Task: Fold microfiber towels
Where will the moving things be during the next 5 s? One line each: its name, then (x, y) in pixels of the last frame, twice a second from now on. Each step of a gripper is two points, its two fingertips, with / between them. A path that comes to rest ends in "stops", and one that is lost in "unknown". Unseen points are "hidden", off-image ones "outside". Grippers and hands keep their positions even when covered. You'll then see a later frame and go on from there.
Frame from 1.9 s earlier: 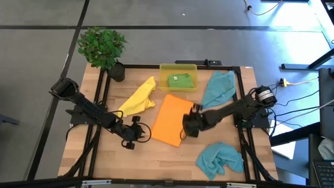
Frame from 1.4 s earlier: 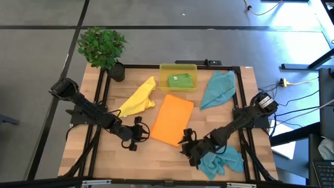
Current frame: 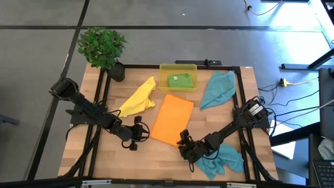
orange microfiber towel: (172, 121) (172, 120) (172, 120) (172, 119) (172, 118) (172, 119) (170, 126) (169, 133) (168, 135) (167, 130) (167, 126)
robot's left gripper: (150, 134)/(149, 137) (149, 139)/(149, 142) (154, 138)/(153, 143) (155, 134)/(153, 141) (154, 130)/(152, 137) (153, 131)/(151, 136) (154, 135)/(154, 135) (154, 152)/(154, 152) (157, 149)/(157, 149) (155, 132)/(155, 132) (154, 121)/(154, 121)
robot's right gripper: (179, 146)/(177, 143) (178, 144)/(178, 144) (177, 142)/(177, 142) (177, 138)/(177, 138) (176, 132)/(176, 132) (176, 131)/(176, 131) (177, 132)/(177, 131) (183, 150)/(183, 150) (181, 146)/(181, 146) (180, 130)/(180, 130) (181, 119)/(181, 119)

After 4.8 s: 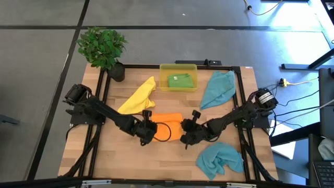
orange microfiber towel: (167, 127) (167, 125) (167, 125) (167, 124) (166, 124) (167, 124) (169, 121) stops
robot's left gripper: (154, 124)/(154, 124) (154, 118)/(154, 118) (154, 116)/(154, 118) (154, 112)/(154, 115) (156, 117)/(156, 120) (158, 115)/(158, 117) (156, 108)/(157, 110) (159, 111)/(160, 113) (158, 110)/(158, 110) (160, 114)/(160, 114) (158, 131)/(158, 131)
robot's right gripper: (181, 122)/(181, 122) (181, 117)/(181, 117) (180, 116)/(182, 114) (178, 118)/(180, 115) (182, 121)/(182, 120) (175, 120)/(175, 120) (178, 117)/(178, 116) (178, 115)/(178, 115) (182, 111)/(182, 111) (179, 113)/(179, 112) (178, 108)/(178, 108)

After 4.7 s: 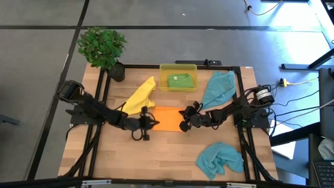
orange microfiber towel: (169, 119) (169, 119) (169, 119) (169, 120) (169, 126) (170, 132) stops
robot's left gripper: (160, 123)/(160, 123) (154, 131)/(154, 131) (154, 135)/(154, 135) (157, 133)/(157, 133) (156, 128)/(156, 128) (155, 123)/(155, 123) (153, 131)/(153, 131) (156, 148)/(155, 151) (162, 147)/(159, 153) (161, 145)/(157, 151) (161, 142)/(158, 147)
robot's right gripper: (179, 112)/(179, 112) (179, 105)/(179, 105) (180, 108)/(180, 108) (185, 113)/(185, 113) (187, 128)/(187, 127) (182, 148)/(182, 147) (182, 149)/(182, 148) (182, 151)/(181, 148) (183, 155)/(181, 148) (183, 152)/(180, 145) (182, 151)/(180, 144)

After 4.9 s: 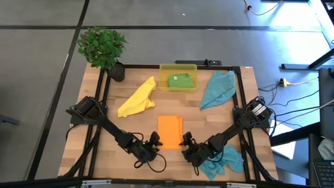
orange microfiber towel: (170, 132) (171, 131) (170, 131) (171, 131) (170, 131) (169, 133) (169, 133) (169, 133) (167, 139) stops
robot's left gripper: (161, 143)/(158, 147) (160, 143)/(159, 144) (160, 144)/(160, 144) (161, 142)/(161, 142) (162, 142)/(162, 142) (161, 142)/(161, 142) (161, 142)/(161, 142) (159, 142)/(159, 142) (155, 150)/(155, 150) (155, 154)/(155, 154) (158, 143)/(158, 143)
robot's right gripper: (182, 151)/(180, 144) (182, 151)/(180, 144) (178, 149)/(176, 141) (178, 151)/(177, 143) (179, 152)/(178, 142) (181, 150)/(180, 142) (181, 150)/(180, 144) (180, 148)/(180, 148) (179, 156)/(178, 156) (178, 152)/(178, 152) (177, 142)/(177, 142)

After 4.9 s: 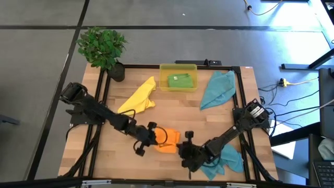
orange microfiber towel: (166, 140) (167, 134) (168, 130) (169, 128) (170, 127) stops
robot's left gripper: (157, 144)/(157, 144) (158, 132)/(158, 132) (159, 125)/(159, 125) (160, 119)/(160, 123) (162, 126)/(162, 130) (164, 122)/(164, 125) (164, 118)/(164, 121) (167, 117)/(167, 121) (158, 123)/(157, 127) (134, 113)/(133, 117) (133, 112)/(133, 116)
robot's right gripper: (177, 145)/(177, 145) (179, 136)/(179, 136) (181, 130)/(181, 130) (182, 127)/(182, 126) (181, 125)/(183, 122) (175, 128)/(177, 124) (177, 123)/(179, 121) (175, 124)/(177, 122) (178, 132)/(178, 129) (194, 123)/(194, 120) (194, 123)/(194, 121)

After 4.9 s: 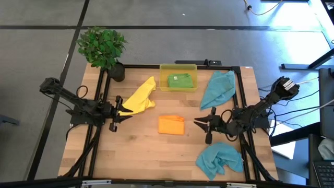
robot's right gripper: (194, 123)/(194, 120) (193, 123)/(194, 120) (193, 123)/(194, 120) (193, 123)/(194, 120) (190, 128)/(191, 125) (184, 134)/(184, 130) (178, 143)/(178, 136) (174, 142)/(175, 132) (175, 138)/(176, 128) (178, 136)/(180, 126) (177, 135)/(179, 126)

